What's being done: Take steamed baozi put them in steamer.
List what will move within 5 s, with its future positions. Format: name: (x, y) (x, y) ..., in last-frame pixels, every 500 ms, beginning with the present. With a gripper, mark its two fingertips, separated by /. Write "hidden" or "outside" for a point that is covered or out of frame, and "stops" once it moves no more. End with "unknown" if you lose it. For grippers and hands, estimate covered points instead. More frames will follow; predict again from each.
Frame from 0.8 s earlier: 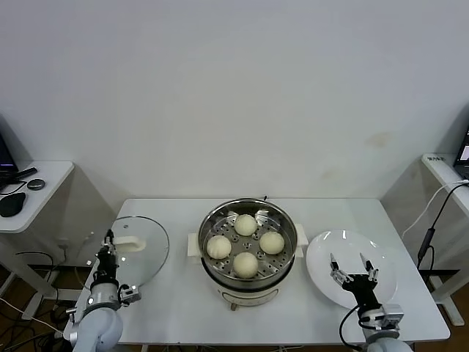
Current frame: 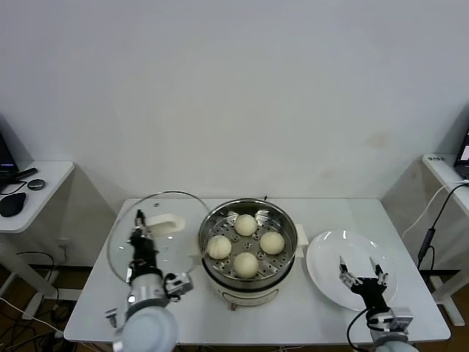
glass lid with white handle: (159, 239) (216, 241) (248, 235) (249, 235) (248, 238) stops
robot's left gripper: (137, 210)/(139, 213) (198, 209)/(199, 212) (233, 201)/(233, 204) (238, 201)/(239, 204) (239, 206)/(239, 208) (239, 209)/(239, 211) (240, 209)/(241, 222) (227, 210)/(235, 233) (165, 211)/(190, 230) (137, 254)/(170, 265) (133, 278)/(167, 286)
robot's right gripper: (373, 257)/(344, 255) (375, 261)/(345, 259) (373, 262)/(344, 260) (372, 261)/(343, 258) (372, 261)/(343, 259) (370, 262)/(341, 259) (367, 262)/(338, 259) (371, 262)/(343, 259) (367, 261)/(338, 259) (367, 271)/(338, 270) (372, 281)/(341, 283)

